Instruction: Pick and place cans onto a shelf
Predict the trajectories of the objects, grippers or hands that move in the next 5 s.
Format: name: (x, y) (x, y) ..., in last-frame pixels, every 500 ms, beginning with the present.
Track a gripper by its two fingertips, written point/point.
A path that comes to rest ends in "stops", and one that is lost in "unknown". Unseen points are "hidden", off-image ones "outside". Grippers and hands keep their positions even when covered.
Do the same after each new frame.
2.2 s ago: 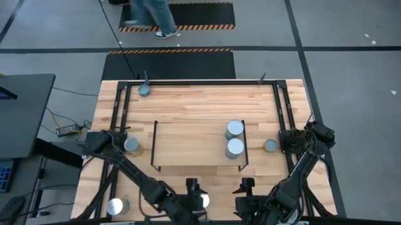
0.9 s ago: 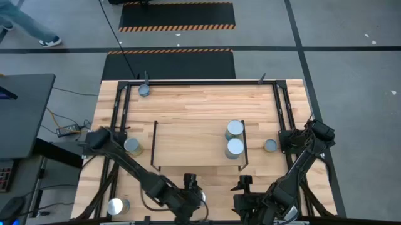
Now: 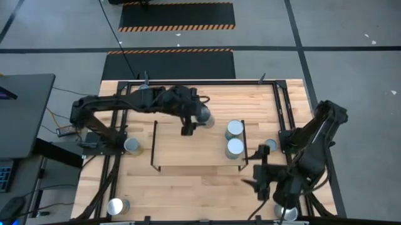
silver-topped can: (205, 117) (209, 126) (212, 131) stops
robot's left gripper: (207, 111)/(206, 126) (214, 122)/(212, 137) (216, 122)/(213, 138) (217, 120)/(215, 137) (217, 118)/(217, 134) (220, 129)/(219, 146) (207, 165)/(202, 184) (202, 183)/(198, 204) (189, 186)/(186, 206) (150, 170)/(154, 189) (135, 155)/(139, 169)
robot's right gripper: (242, 179)/(242, 159) (250, 155)/(252, 136) (249, 157)/(251, 138) (250, 158)/(251, 139) (250, 158)/(251, 139) (251, 162)/(251, 143) (254, 183)/(252, 163) (280, 217)/(280, 199) (280, 219)/(283, 201) (267, 206)/(269, 187) (265, 199)/(267, 181)

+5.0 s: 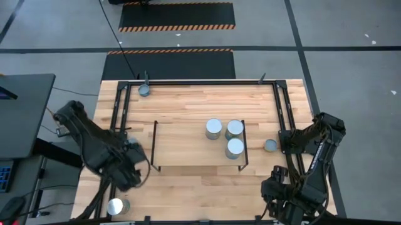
robot's left gripper: (135, 155)/(139, 169) (129, 139)/(132, 152) (127, 133)/(132, 145) (132, 132)/(136, 145) (126, 137)/(129, 150) (128, 137)/(133, 148) (127, 137)/(135, 145) (130, 135)/(139, 143) (130, 134)/(141, 142) (127, 139)/(140, 145) (126, 144)/(138, 150)
robot's right gripper: (265, 199)/(267, 181) (258, 190)/(262, 172) (256, 184)/(260, 167) (257, 187)/(260, 169) (255, 188)/(260, 170) (251, 183)/(256, 165) (252, 185)/(256, 167) (252, 186)/(256, 168) (252, 187)/(256, 169) (254, 189)/(257, 171) (255, 191)/(258, 172)

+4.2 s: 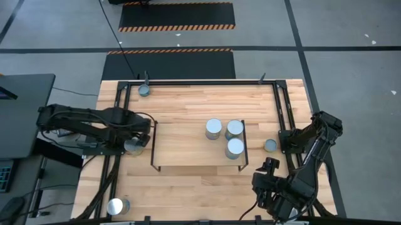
yellow and green corn can: (133, 146) (132, 147) (130, 148) (135, 149) (141, 143) (145, 139) (147, 139) (146, 142) (138, 148) stops
robot's left gripper: (129, 136)/(141, 142) (126, 141)/(140, 147) (125, 144)/(135, 150) (129, 137)/(136, 142) (132, 131)/(137, 139) (130, 130)/(136, 140) (138, 118)/(146, 121) (138, 125)/(146, 127) (134, 137)/(142, 138) (134, 141)/(140, 142) (132, 133)/(139, 136)

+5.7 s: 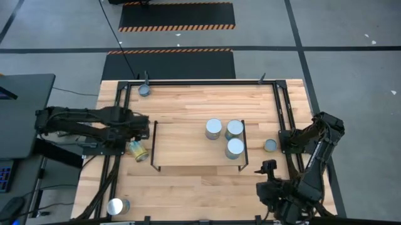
yellow and green corn can: (138, 150) (136, 152) (138, 150) (140, 143) (142, 141) hidden hidden hidden (150, 149) hidden hidden
robot's left gripper: (130, 141)/(137, 141) (127, 138)/(133, 136) (121, 143)/(135, 138) (131, 144)/(143, 137) (132, 141)/(146, 137) (138, 135)/(152, 136) (141, 136)/(150, 146) (153, 139)/(158, 152) (155, 139)/(160, 151) (156, 144)/(159, 156) (154, 144)/(157, 157)
robot's right gripper: (258, 190)/(256, 172) (268, 198)/(263, 180) (272, 200)/(267, 182) (269, 199)/(264, 181) (269, 199)/(265, 181) (266, 194)/(263, 175) (267, 194)/(266, 175) (255, 190)/(257, 171) (250, 186)/(254, 168) stops

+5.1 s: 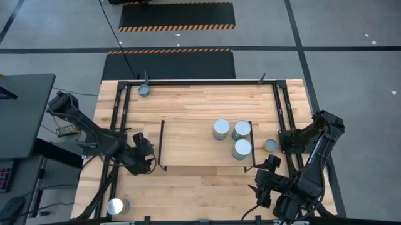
yellow and green corn can: hidden hidden hidden hidden hidden hidden hidden hidden (160, 149) (157, 148) (150, 143)
robot's left gripper: (153, 146)/(156, 157) (155, 147)/(157, 156) (156, 139)/(160, 153) (160, 137)/(164, 150) (165, 131)/(169, 144) (168, 131)/(172, 144) (169, 133)/(172, 146) (169, 136)/(172, 148) (167, 141)/(169, 153) (158, 144)/(160, 157) (138, 139)/(139, 153)
robot's right gripper: (249, 185)/(254, 166) (248, 183)/(253, 165) (247, 182)/(253, 164) (246, 183)/(252, 165) (243, 179)/(249, 162) (243, 180)/(249, 162) (242, 180)/(249, 163) (243, 180)/(249, 163) (243, 182)/(247, 163) (239, 180)/(243, 161) (239, 174)/(242, 155)

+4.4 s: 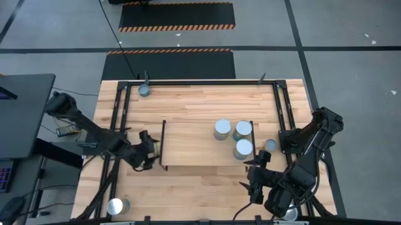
yellow and green corn can: (158, 149) (151, 144) (145, 138) (155, 139) (177, 143) (198, 148) (199, 144) (209, 133) (211, 137) hidden hidden
robot's left gripper: (160, 143)/(162, 155) (142, 139)/(143, 153) (130, 138)/(131, 152) (157, 128)/(158, 147) (184, 136)/(187, 153) (194, 138)/(197, 154) (193, 132)/(197, 151) (167, 118)/(177, 134) (168, 113)/(176, 131) (172, 113)/(178, 132) (173, 116)/(179, 135)
robot's right gripper: (239, 181)/(244, 162) (239, 175)/(242, 155) (229, 174)/(232, 153) (209, 165)/(213, 144) (205, 164)/(204, 139) (204, 157)/(201, 135) (204, 156)/(202, 137) (211, 140)/(216, 124) (214, 151)/(221, 140) (223, 152)/(230, 139) (223, 163)/(227, 147)

